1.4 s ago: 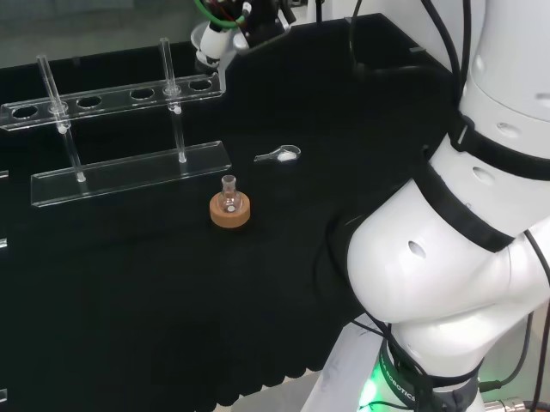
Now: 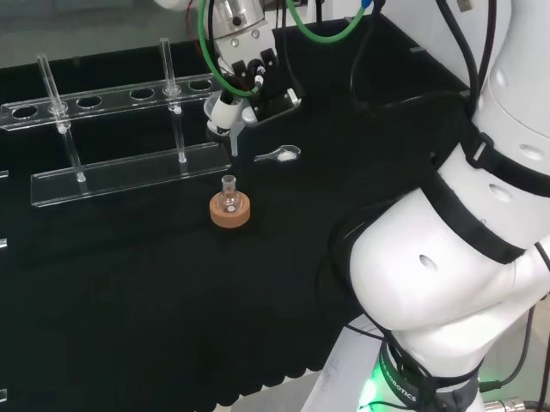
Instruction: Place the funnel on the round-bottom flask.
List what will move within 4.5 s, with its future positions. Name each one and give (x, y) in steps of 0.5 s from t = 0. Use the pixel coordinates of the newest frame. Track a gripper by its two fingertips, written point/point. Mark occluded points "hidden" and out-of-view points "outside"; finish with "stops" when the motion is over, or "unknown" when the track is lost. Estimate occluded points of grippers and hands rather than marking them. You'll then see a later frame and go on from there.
translucent plastic funnel: (229, 118) (225, 129) (222, 140) (223, 149) (224, 158) (224, 163) (226, 163) stops
robot gripper: (216, 137)/(248, 117) (212, 147)/(243, 127) (209, 156)/(237, 138) (210, 164)/(237, 147) (210, 173)/(238, 156) (211, 178)/(239, 160) (211, 179)/(240, 160) (205, 179)/(242, 160) (200, 166)/(248, 149) (199, 149)/(256, 133)

